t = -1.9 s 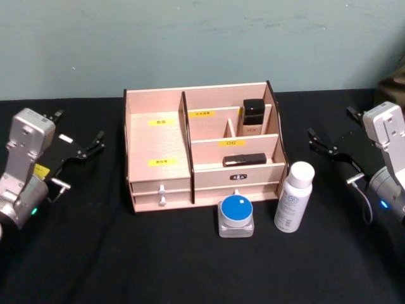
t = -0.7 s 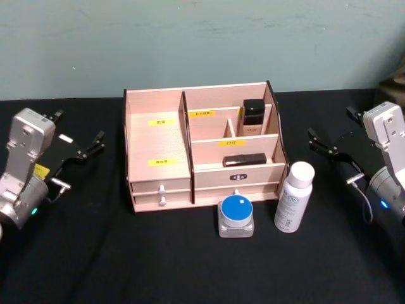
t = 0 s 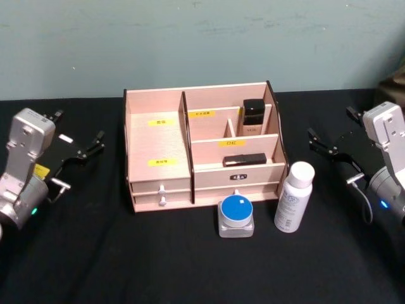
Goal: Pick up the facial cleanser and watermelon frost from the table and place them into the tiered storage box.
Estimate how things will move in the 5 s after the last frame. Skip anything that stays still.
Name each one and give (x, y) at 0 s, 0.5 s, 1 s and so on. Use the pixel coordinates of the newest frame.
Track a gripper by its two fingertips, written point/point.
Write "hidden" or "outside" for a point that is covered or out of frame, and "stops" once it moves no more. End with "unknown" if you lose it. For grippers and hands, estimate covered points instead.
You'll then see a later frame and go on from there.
robot's right gripper: (313, 132)/(349, 112) (322, 118)/(361, 95) (337, 124)/(380, 97) (323, 179)/(361, 150) (310, 207)/(345, 181) (295, 207)/(327, 182) (284, 197)/(316, 173) (276, 194)/(307, 170) (276, 194)/(306, 171) (281, 188)/(300, 174) (282, 187)/(301, 174)

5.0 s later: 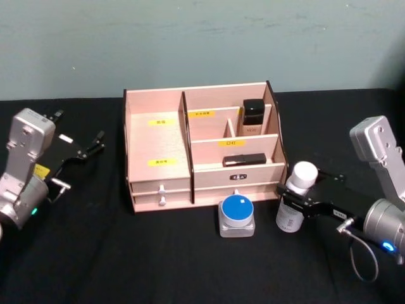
white cylindrical bottle: (297, 198) (289, 174) (262, 124) (234, 106) (225, 100) (222, 102) (219, 110) (217, 117) (211, 116) (215, 117) (217, 117)
robot's right gripper: (282, 187)/(301, 174) (272, 164)/(290, 147) (244, 113)/(262, 96) (218, 98)/(236, 81) (209, 90)/(227, 74) (207, 93)/(225, 78) (204, 106)/(221, 92) (203, 117)/(219, 103) (200, 120)/(221, 101) (207, 111)/(237, 85) (223, 168)/(254, 139)

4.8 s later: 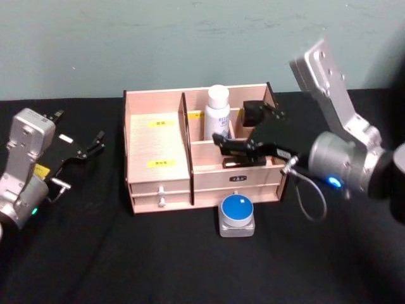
clear jar with blue lid: (236, 217) (236, 217) (236, 217) (236, 217) (236, 217) (236, 217) (236, 217) (236, 217) (236, 217) (235, 216) (226, 207)
robot's right gripper: (218, 141)/(249, 113) (229, 210)/(261, 180) (235, 242)/(268, 216) (235, 237)/(268, 211) (228, 232)/(261, 206) (226, 227)/(258, 201) (223, 224)/(255, 199) (223, 225)/(254, 199) (227, 221)/(249, 202) (227, 221)/(249, 202) (222, 213)/(245, 193)

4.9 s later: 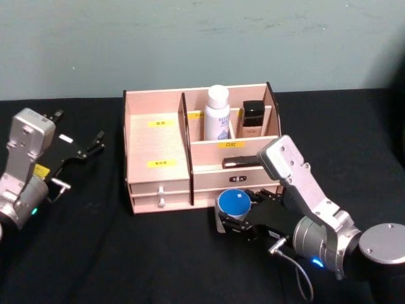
clear jar with blue lid: (233, 212) (198, 190) (169, 171) (166, 162) (162, 154) (159, 149) stops
robot's right gripper: (225, 216)/(248, 196) (194, 201)/(217, 178) (158, 171)/(182, 147) (153, 153)/(175, 132) (151, 152)/(174, 132) (150, 153)/(175, 131) (148, 148)/(180, 120) (172, 114)/(210, 84) (253, 103)/(295, 78) (291, 108)/(333, 89) (300, 121)/(341, 105)

